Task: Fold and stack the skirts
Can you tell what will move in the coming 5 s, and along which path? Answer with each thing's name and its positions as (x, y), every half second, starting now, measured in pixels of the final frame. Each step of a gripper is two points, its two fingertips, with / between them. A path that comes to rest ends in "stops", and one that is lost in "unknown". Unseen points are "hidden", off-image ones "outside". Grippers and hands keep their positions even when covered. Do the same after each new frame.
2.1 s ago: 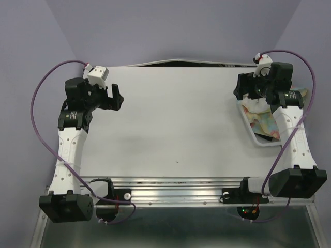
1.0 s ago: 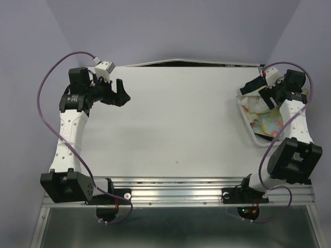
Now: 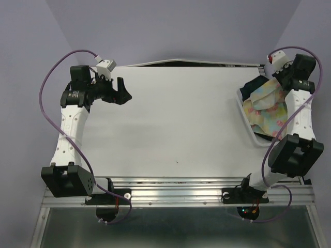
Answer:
pastel floral skirt: (268, 109) (272, 42) (167, 113) (157, 120) (178, 101) (153, 115) (152, 115) (152, 115) (150, 112) (135, 103) (134, 101)
robot's left gripper: (118, 92)/(132, 97) (108, 80)/(123, 84) (99, 79)/(113, 81) (102, 92)/(116, 95) (103, 89)/(117, 93) (108, 96)/(120, 98) (135, 104)/(146, 112) (137, 116)/(148, 121) (131, 121)/(135, 121) (100, 90)/(112, 91) (109, 121)/(122, 129)
robot's right gripper: (291, 79)/(291, 79) (289, 12)/(289, 12) (172, 93)/(172, 93) (164, 97)/(164, 97) (185, 69)/(185, 69) (131, 98)/(140, 88) (182, 77)/(191, 66) (175, 109)/(179, 99) (175, 93)/(175, 93) (182, 78)/(182, 78) (164, 110)/(172, 102)

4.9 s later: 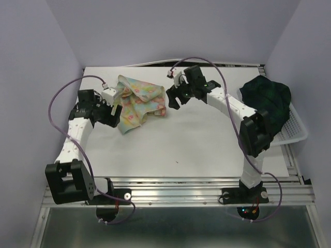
pastel floral skirt: (134, 101) (134, 101) (134, 99) (139, 90) (150, 87) (153, 65) (151, 72) (156, 99) (157, 103) stops
robot's left gripper: (106, 114)/(119, 121) (119, 131)/(130, 141) (122, 129)/(124, 130) (106, 95)/(106, 95) (105, 75)/(105, 75) (112, 46)/(112, 46) (112, 56)/(112, 56) (112, 121)/(123, 133) (109, 122)/(118, 123) (113, 125)/(121, 124) (116, 125)/(123, 123)
robot's right gripper: (168, 106)/(176, 98) (162, 117)/(168, 112) (161, 102)/(161, 102) (167, 81)/(167, 81) (180, 53)/(180, 53) (185, 36)/(185, 36) (191, 49)/(191, 49) (201, 131)/(210, 119) (192, 124)/(202, 122) (189, 122)/(198, 125) (188, 116)/(197, 118)

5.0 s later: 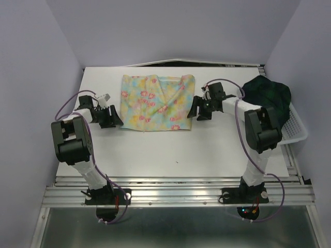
pastel floral skirt: (157, 103) (157, 103) (155, 98) (164, 100) (160, 82) (163, 98) (166, 110) (162, 112) (158, 114) stops
robot's left gripper: (116, 125)/(123, 123) (123, 125)/(125, 124) (116, 103)/(116, 103) (117, 87)/(117, 87) (117, 60)/(117, 60) (118, 124)/(124, 122) (110, 113)/(119, 116) (135, 116)/(140, 117) (130, 101)/(135, 101) (117, 99)/(125, 101) (130, 116)/(136, 118)
robot's right gripper: (188, 117)/(197, 120) (188, 122)/(191, 123) (199, 96)/(199, 96) (207, 66)/(207, 66) (204, 50)/(204, 50) (203, 106)/(203, 107) (209, 119)/(218, 121) (205, 114)/(210, 114) (190, 136)/(194, 136) (174, 125)/(178, 124) (190, 116)/(194, 114)

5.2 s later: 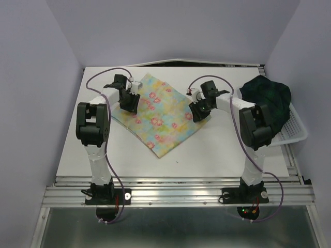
pastel floral skirt: (159, 115) (157, 116) (156, 118) (156, 118) (156, 118) (156, 118) (158, 117) (161, 123) (164, 132) (164, 133) (163, 130)
robot's left gripper: (132, 111)/(137, 113) (129, 93)/(137, 98) (122, 129)/(127, 142) (125, 146)/(126, 159) (130, 144)/(130, 155) (132, 150)/(132, 154) (130, 148)/(130, 148) (130, 141)/(130, 141) (131, 136)/(131, 136) (129, 129)/(129, 129) (128, 123)/(128, 123)
robot's right gripper: (195, 122)/(198, 120) (180, 143)/(186, 138) (197, 149)/(198, 136) (194, 152)/(193, 141) (191, 149)/(190, 144) (190, 148)/(190, 148) (192, 143)/(192, 143) (197, 140)/(197, 140) (192, 124)/(192, 124) (191, 108)/(191, 108) (180, 100)/(180, 100)

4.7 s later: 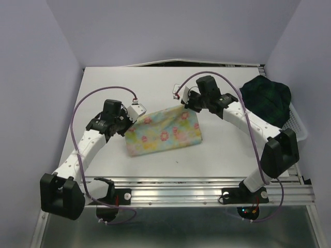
pastel floral skirt: (164, 131) (162, 129) (162, 129) (162, 129) (161, 127) (165, 119) (167, 117) (167, 117) (166, 116) (164, 115) (162, 111)
robot's left gripper: (128, 126)/(128, 126) (130, 123)/(130, 123) (124, 110)/(131, 115) (130, 109)/(135, 113) (131, 119)/(132, 119) (126, 124)/(132, 128) (131, 113)/(137, 119) (138, 128)/(142, 130) (140, 129)/(140, 129) (138, 124)/(138, 124) (136, 125)/(137, 126)
robot's right gripper: (186, 104)/(186, 104) (179, 103)/(179, 103) (178, 101)/(184, 89) (186, 109)/(195, 100) (192, 128)/(198, 122) (186, 99)/(195, 91) (173, 96)/(181, 89) (177, 115)/(185, 110) (177, 115)/(185, 110) (177, 117)/(184, 113) (180, 117)/(186, 113)

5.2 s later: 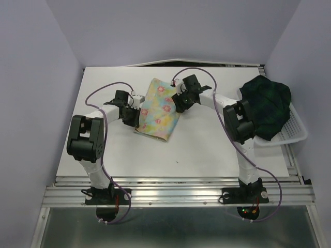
robot's left gripper: (138, 126)/(139, 126) (128, 113)/(135, 115) (149, 125)/(151, 124) (146, 127)/(147, 127) (146, 127)/(147, 127) (146, 128)/(147, 127) (146, 128)/(147, 127) (139, 113)/(145, 114) (121, 98)/(129, 99) (109, 90)/(119, 91) (109, 92)/(119, 93)
robot's right gripper: (179, 111)/(185, 106) (176, 105)/(185, 99) (169, 131)/(172, 133) (170, 130)/(171, 132) (166, 121)/(167, 123) (169, 107)/(170, 109) (174, 96)/(176, 98) (172, 92)/(176, 93) (155, 133)/(158, 126) (161, 142)/(163, 134) (157, 143)/(160, 133)

